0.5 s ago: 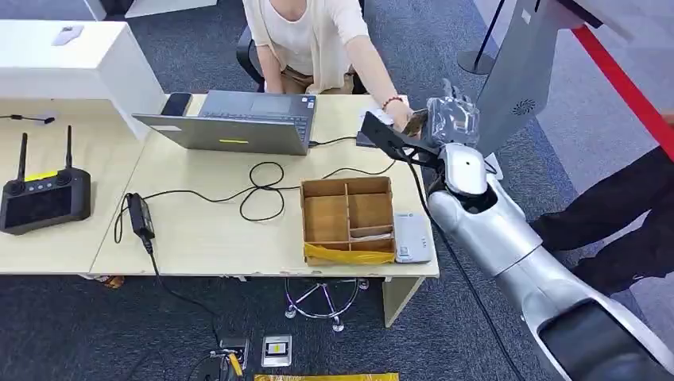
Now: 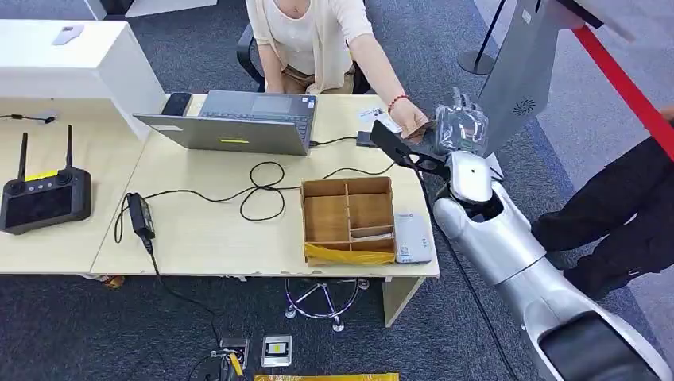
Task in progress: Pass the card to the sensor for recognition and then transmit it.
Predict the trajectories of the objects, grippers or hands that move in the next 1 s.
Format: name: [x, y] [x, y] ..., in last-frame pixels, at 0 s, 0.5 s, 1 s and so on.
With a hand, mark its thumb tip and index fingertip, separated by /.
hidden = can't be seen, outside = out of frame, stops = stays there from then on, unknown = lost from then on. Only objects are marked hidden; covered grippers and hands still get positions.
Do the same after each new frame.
small yellow card: [420, 130] [350, 107] [353, 111]
robot hand: [431, 125]/[456, 89] [438, 143]/[449, 93] [456, 138]/[480, 103]
human hand on the right: [412, 128]/[422, 133] [354, 99]/[357, 108] [348, 101]/[358, 103]

